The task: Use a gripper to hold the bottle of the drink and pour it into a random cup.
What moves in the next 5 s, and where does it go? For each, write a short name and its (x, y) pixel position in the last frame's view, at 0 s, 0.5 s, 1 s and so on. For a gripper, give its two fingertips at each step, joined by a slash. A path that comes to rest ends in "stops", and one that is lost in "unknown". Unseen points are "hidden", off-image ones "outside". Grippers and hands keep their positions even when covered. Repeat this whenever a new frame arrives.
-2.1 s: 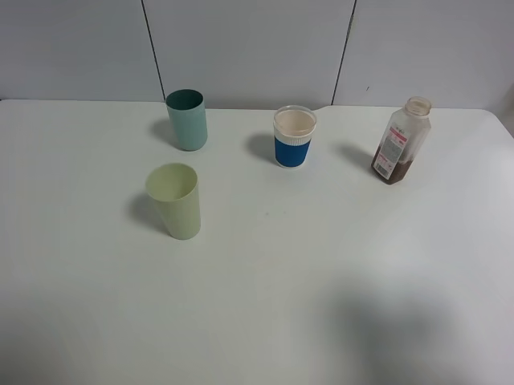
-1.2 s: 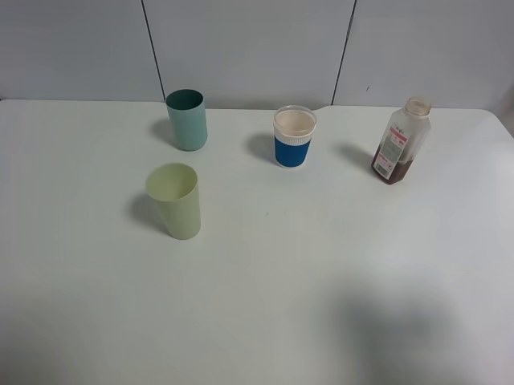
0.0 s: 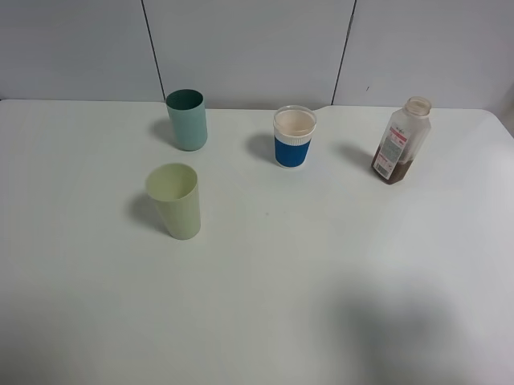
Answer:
black robot gripper: outside outside outside outside outside outside (479, 162)/(479, 151) (433, 174)/(433, 165) (426, 183)/(426, 174) (438, 179)/(438, 169) (452, 166)/(452, 156)

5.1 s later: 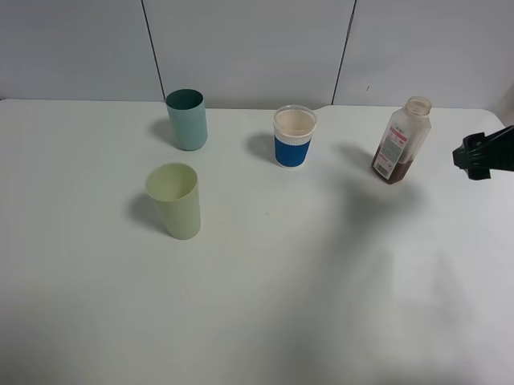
black robot gripper: (455, 162)/(455, 152) (443, 142)/(443, 132) (426, 172)/(426, 164) (421, 175)/(421, 167) (414, 169)/(414, 161) (403, 166)/(403, 159) (392, 165)/(393, 157) (381, 168)/(386, 157) (375, 168)/(388, 151) (379, 164)/(391, 148) (384, 158)/(392, 147)

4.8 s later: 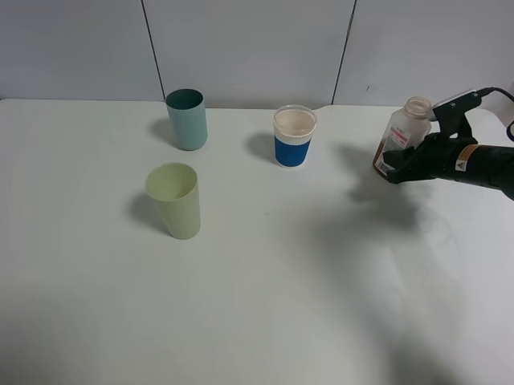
clear plastic drink bottle: (402, 140) (404, 140) (418, 107) (403, 74) (390, 58) (379, 56) (367, 57) (355, 59) (344, 61) (340, 60) (338, 69)
black robot gripper: (385, 159)/(392, 147) (384, 157)/(392, 147) (394, 127)/(399, 119) (381, 96)/(385, 91) (372, 78)/(375, 77) (366, 70)/(368, 72) (356, 71)/(362, 71) (348, 75)/(359, 71) (340, 80)/(355, 71) (341, 78)/(354, 64) (340, 87)/(350, 63)

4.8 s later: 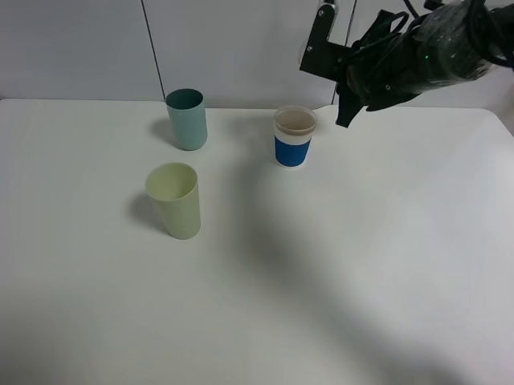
clear plastic drink bottle: (338, 67) (338, 72) (337, 77) (337, 79) stops
black robot gripper: (341, 85)/(352, 63) (340, 91)/(347, 63) (339, 96)/(343, 64) (340, 97)/(342, 64) (341, 97)/(341, 64) (342, 97)/(340, 64) (342, 97)/(340, 64) (344, 97)/(340, 64) stops

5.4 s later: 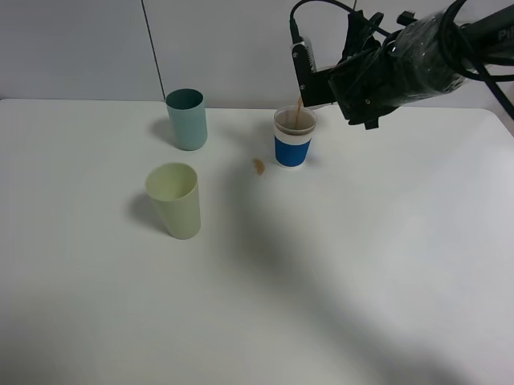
clear plastic drink bottle: (342, 80) hidden hidden hidden hidden hidden hidden (366, 38) (349, 34) (357, 49) (374, 81)
black robot gripper: (348, 95)/(341, 64) (350, 95)/(341, 64) (352, 95)/(340, 65) (353, 94)/(340, 65) (350, 93)/(341, 65) (336, 87)/(350, 62) (347, 63)/(368, 56) (352, 46)/(372, 48) (339, 35)/(350, 42) (347, 57)/(352, 59) (355, 103)/(362, 96)

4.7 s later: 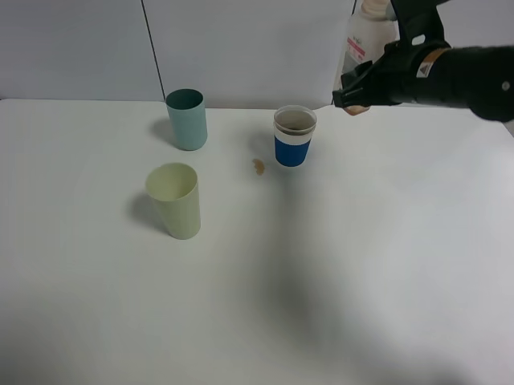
clear plastic drink bottle: (365, 58) (379, 95) (375, 126) (372, 146) (369, 154) (365, 156) stops
black robot gripper: (355, 72)/(358, 71) (356, 121)/(364, 111) (352, 145)/(363, 134) (349, 161)/(362, 150) (348, 167)/(361, 157) (341, 175)/(363, 157) (340, 170)/(362, 152) (341, 162)/(360, 145) (344, 146)/(361, 132) (372, 82)/(398, 73) (416, 32)/(444, 24)

